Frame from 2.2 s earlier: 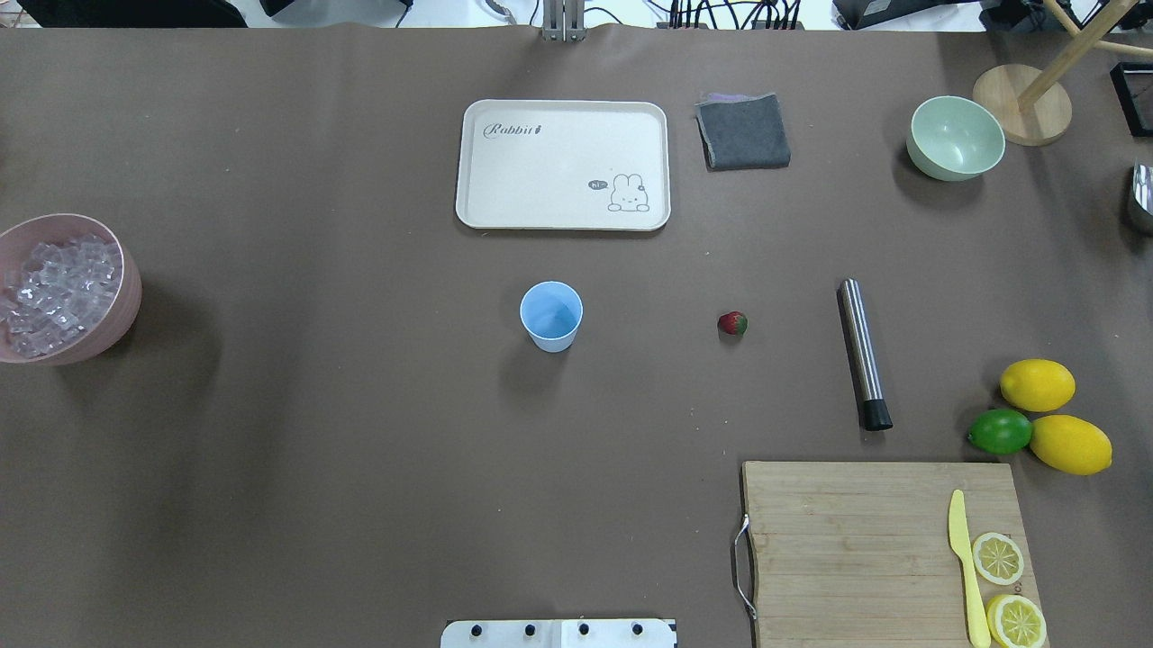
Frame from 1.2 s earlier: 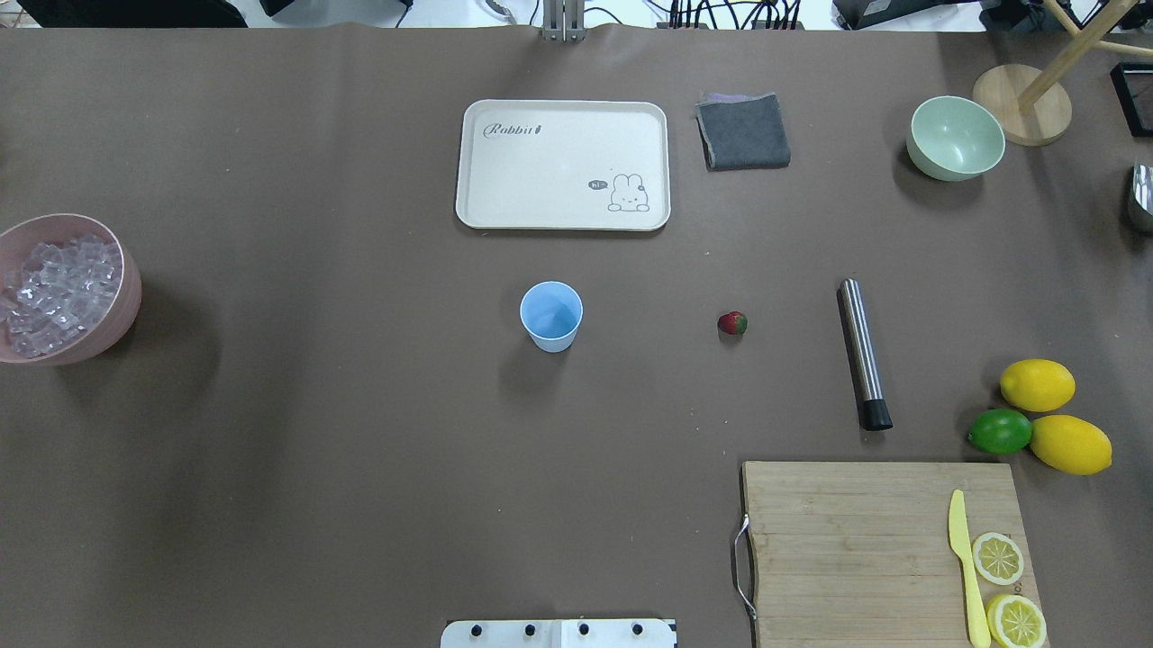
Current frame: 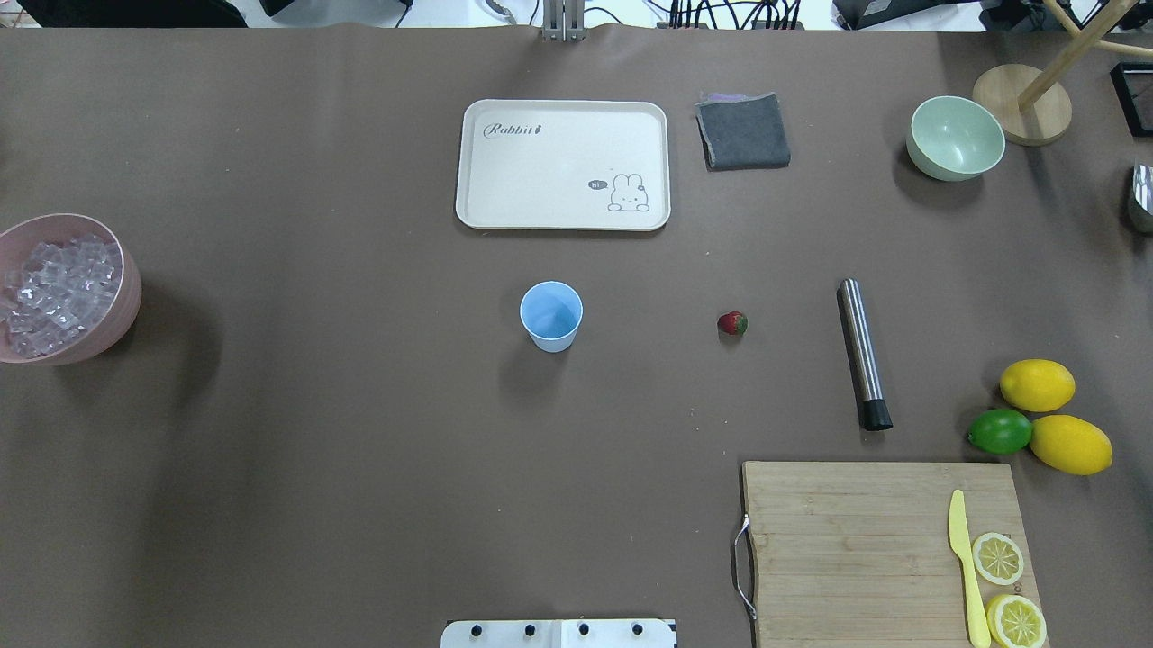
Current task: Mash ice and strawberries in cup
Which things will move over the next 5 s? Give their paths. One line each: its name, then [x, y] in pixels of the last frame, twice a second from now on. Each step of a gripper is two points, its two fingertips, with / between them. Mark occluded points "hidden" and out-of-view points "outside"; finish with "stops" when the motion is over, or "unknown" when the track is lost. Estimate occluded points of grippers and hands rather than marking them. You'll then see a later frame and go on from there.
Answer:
robot's left gripper: outside outside outside outside outside outside/[47, 276] outside/[58, 293] [4, 283]/[64, 299] [13, 282]/[70, 303] [16, 280]/[71, 304] [26, 284]/[80, 309]
robot's right gripper: outside outside outside outside outside [1137, 239]/outside [1131, 242]/outside stops

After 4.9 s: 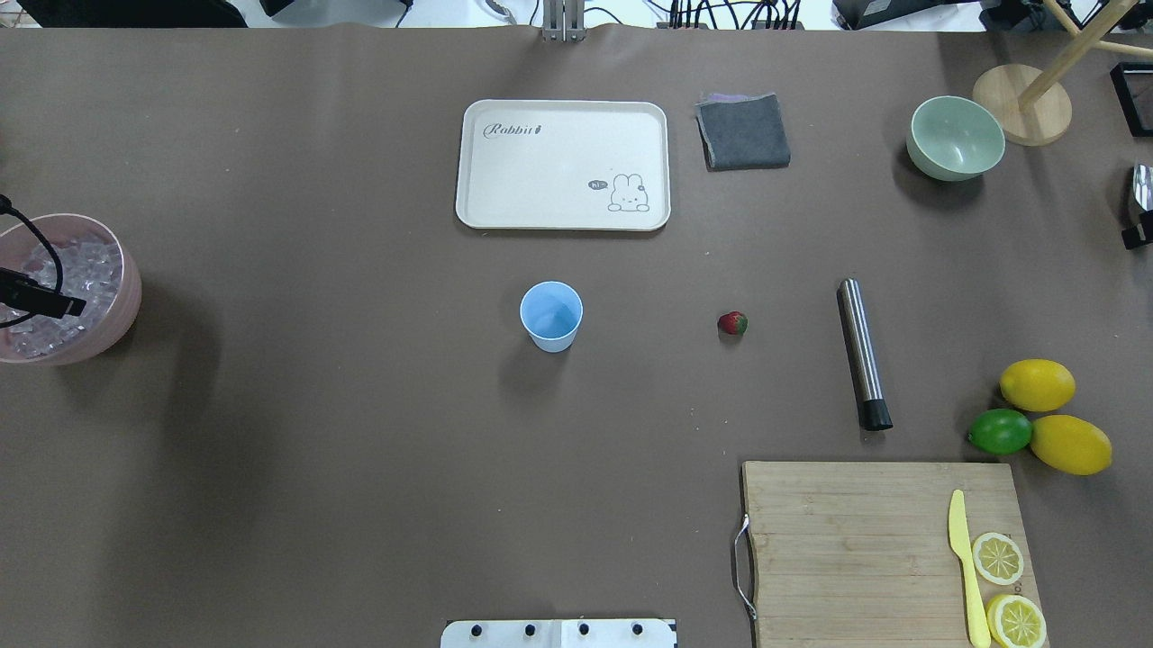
robot's left gripper: [24, 283]/[78, 308] [29, 286]/[82, 312] [32, 291]/[79, 314] [41, 293]/[73, 308] [60, 299]/[60, 299] [55, 283]/[55, 283] [25, 280]/[33, 284] outside/[12, 305] outside/[30, 297] [24, 282]/[63, 309] [40, 288]/[69, 322]

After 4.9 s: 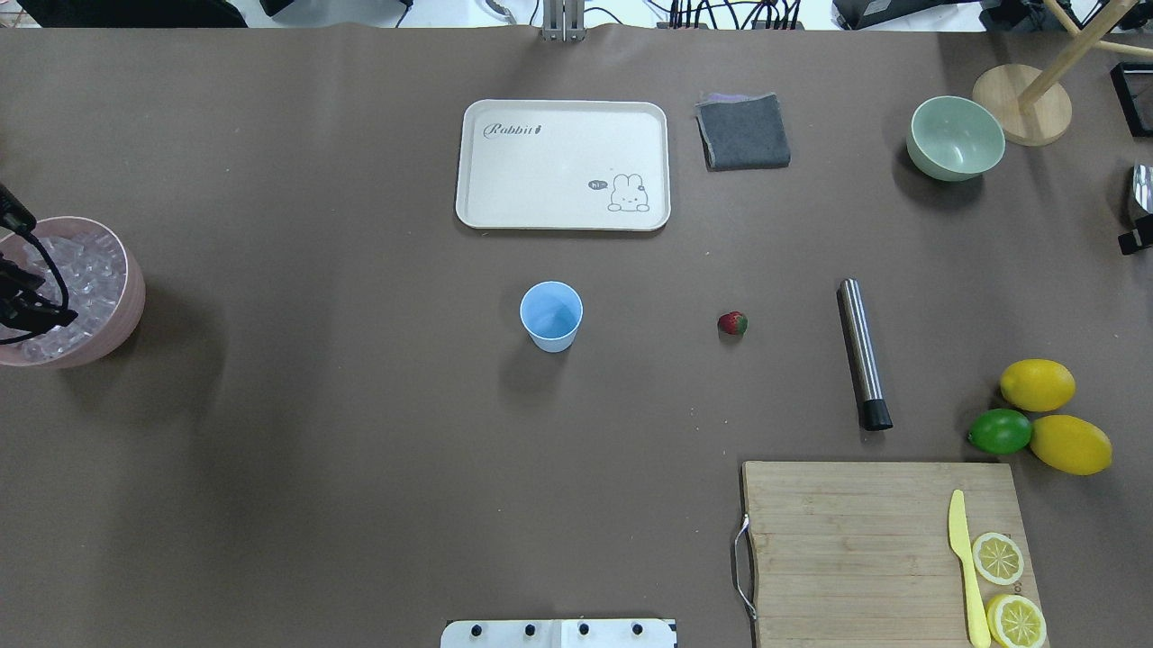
clear ice cube: [45, 320] [51, 326] [54, 330] [53, 330] [46, 321] [44, 278] [103, 228] [247, 227] [435, 272] [543, 301] [558, 304]
robot's left gripper: [38, 286]/[68, 319] [43, 299]/[67, 335] [39, 305]/[61, 340] [39, 308]/[57, 338] [38, 309]/[49, 327] [23, 277]/[35, 294] [74, 211]/[92, 220] [232, 216]/[253, 216] [426, 269]/[448, 263] [522, 304]/[544, 296] [536, 307]/[559, 299]

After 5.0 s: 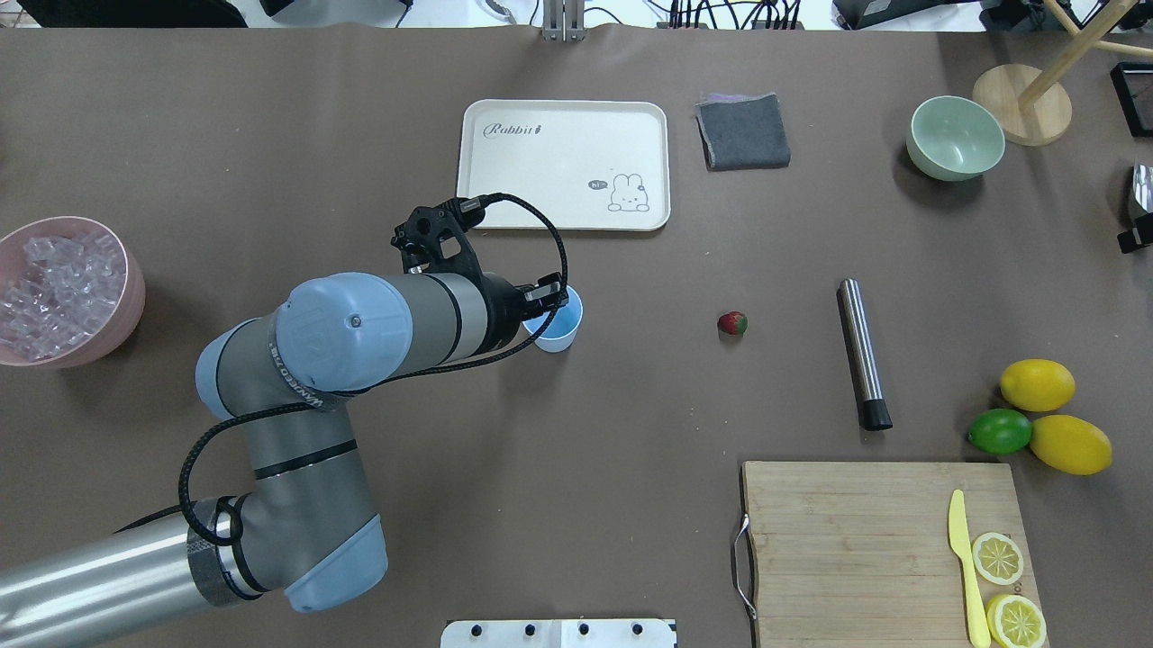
clear ice cube: [559, 304] [550, 302] [546, 326] stops
robot's left gripper: [536, 307]/[558, 298] [529, 297]/[551, 288] [509, 308]/[563, 287] [423, 303]/[497, 300] [248, 259]/[320, 282] [61, 235]/[128, 272] outside/[55, 302] outside/[36, 304] outside/[18, 302] [0, 250]/[14, 301] outside/[7, 307]

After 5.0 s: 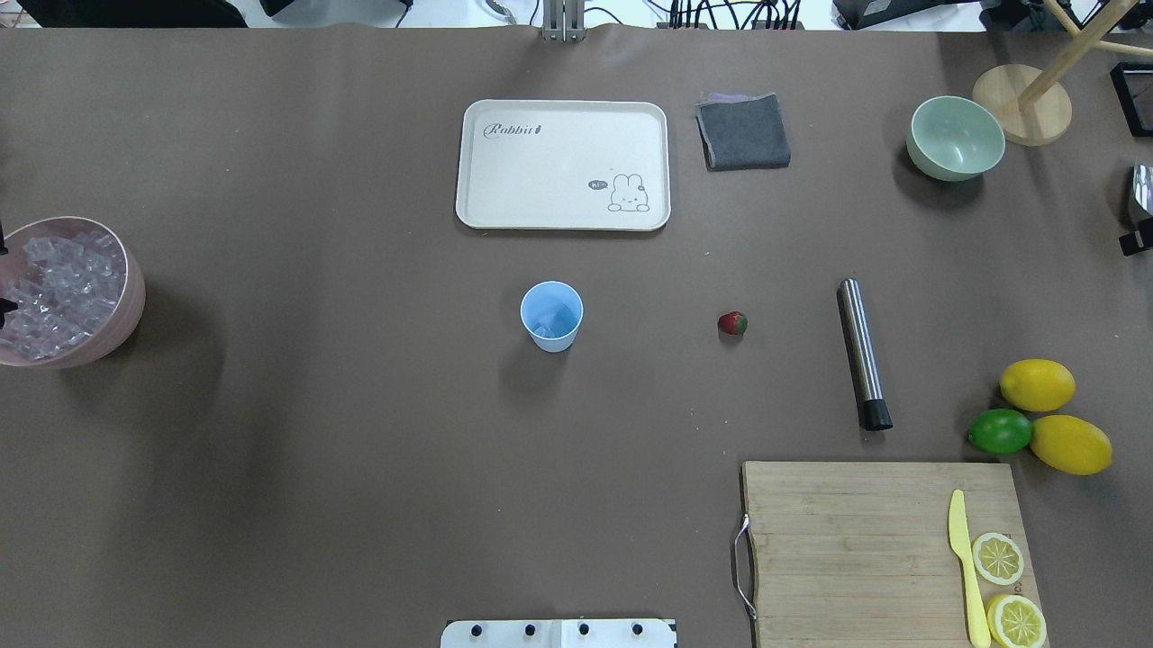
clear ice cube: [27, 293] [27, 293] [27, 293] [29, 293] [31, 293] [34, 292] [40, 289] [46, 256] [100, 238] [251, 257] [403, 275]
robot's left gripper: outside/[6, 307] outside/[3, 313] outside/[5, 317] [3, 263]/[10, 314] [16, 277]/[19, 304] [29, 290]/[30, 306] [34, 283]/[35, 299] [35, 250]/[37, 266] [87, 231]/[98, 242] [244, 249]/[259, 250] [452, 287]/[468, 283]

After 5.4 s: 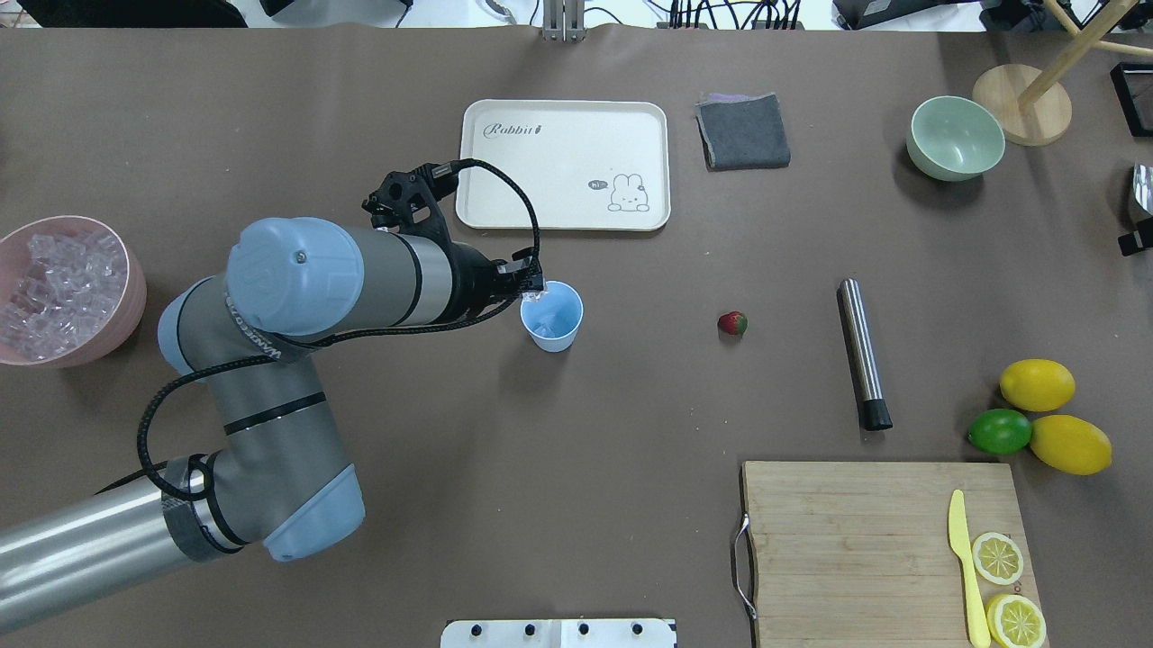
clear ice cube: [533, 292] [550, 297] [560, 320] stops
robot's left gripper: [520, 289]/[536, 282] [538, 291]/[553, 284] [522, 307]/[566, 292] [469, 318]/[540, 310] [343, 298]/[420, 307] [166, 256]/[244, 279] [18, 217]/[88, 255] outside/[40, 244] outside/[18, 208] outside/[27, 196] outside/[47, 213]
robot's right gripper: [1125, 251]/outside [1125, 251]/outside [1125, 252]/outside [1125, 252]/outside [1126, 252]/outside [1147, 282]/outside outside stops

